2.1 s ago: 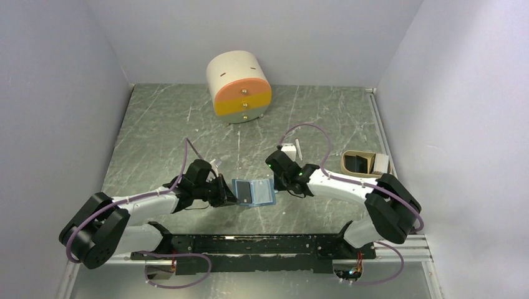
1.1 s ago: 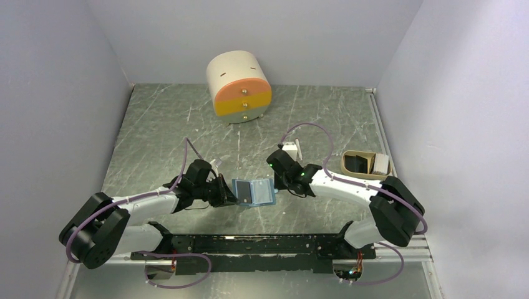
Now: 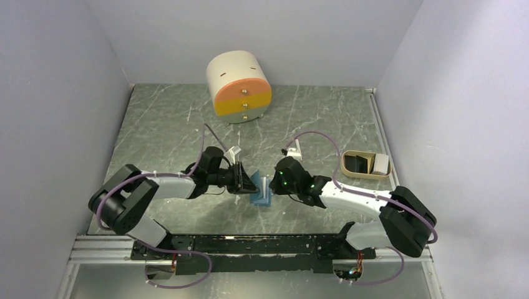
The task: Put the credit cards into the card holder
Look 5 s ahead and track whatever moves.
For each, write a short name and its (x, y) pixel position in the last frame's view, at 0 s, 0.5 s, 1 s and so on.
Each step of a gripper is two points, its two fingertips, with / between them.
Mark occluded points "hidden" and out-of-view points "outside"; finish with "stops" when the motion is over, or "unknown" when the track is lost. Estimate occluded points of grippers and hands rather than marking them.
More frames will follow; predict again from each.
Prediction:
robot's left gripper: (257, 191)/(259, 190) (259, 184)/(262, 183) (257, 187)/(260, 186) (257, 187)/(260, 186) (258, 187)/(260, 186) (258, 187)/(260, 187) (258, 188)/(260, 187) (256, 192)/(257, 191) (247, 185)/(249, 183) (248, 197)/(250, 195) (249, 197)/(250, 196)

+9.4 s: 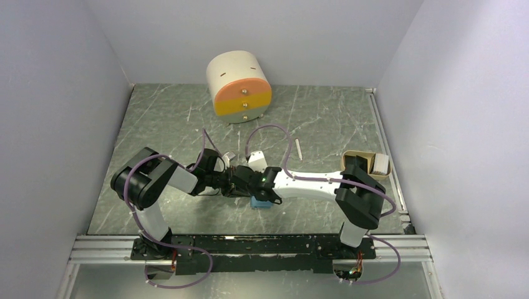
robot's left gripper: (251, 195)/(252, 194) (251, 195)/(252, 194) (251, 195)/(252, 195) (251, 196)/(252, 195) (251, 196)/(252, 195) (251, 196)/(252, 195) (251, 197)/(251, 196) (250, 195)/(251, 194) (253, 173)/(253, 172) (256, 183)/(257, 182) (257, 183)/(258, 183)

